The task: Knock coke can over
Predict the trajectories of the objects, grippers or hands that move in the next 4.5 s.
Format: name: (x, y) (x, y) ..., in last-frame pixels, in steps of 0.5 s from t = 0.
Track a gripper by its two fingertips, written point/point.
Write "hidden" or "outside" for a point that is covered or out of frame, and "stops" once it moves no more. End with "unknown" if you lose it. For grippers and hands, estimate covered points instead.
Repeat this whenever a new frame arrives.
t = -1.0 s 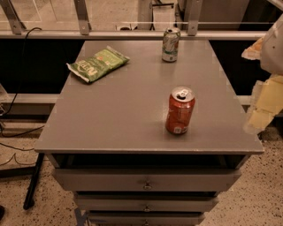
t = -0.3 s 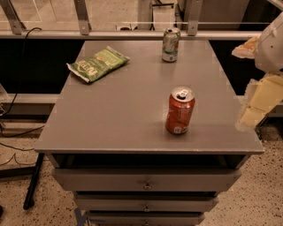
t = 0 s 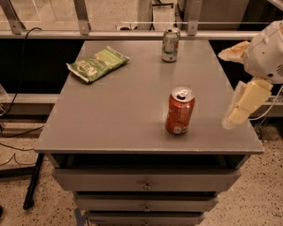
red coke can: (180, 111) (180, 111) (180, 111) (180, 111) (171, 107) (157, 101) (143, 95) (140, 93) (141, 92) (135, 93)
robot gripper: (219, 55)/(226, 126) (194, 62)/(201, 128) (181, 68)/(187, 129) (175, 72)/(180, 130) (163, 67)/(168, 123) (147, 56)/(153, 112) (132, 46)/(138, 101) (132, 44)/(135, 98) (146, 43)/(145, 95) (165, 39)/(166, 90)

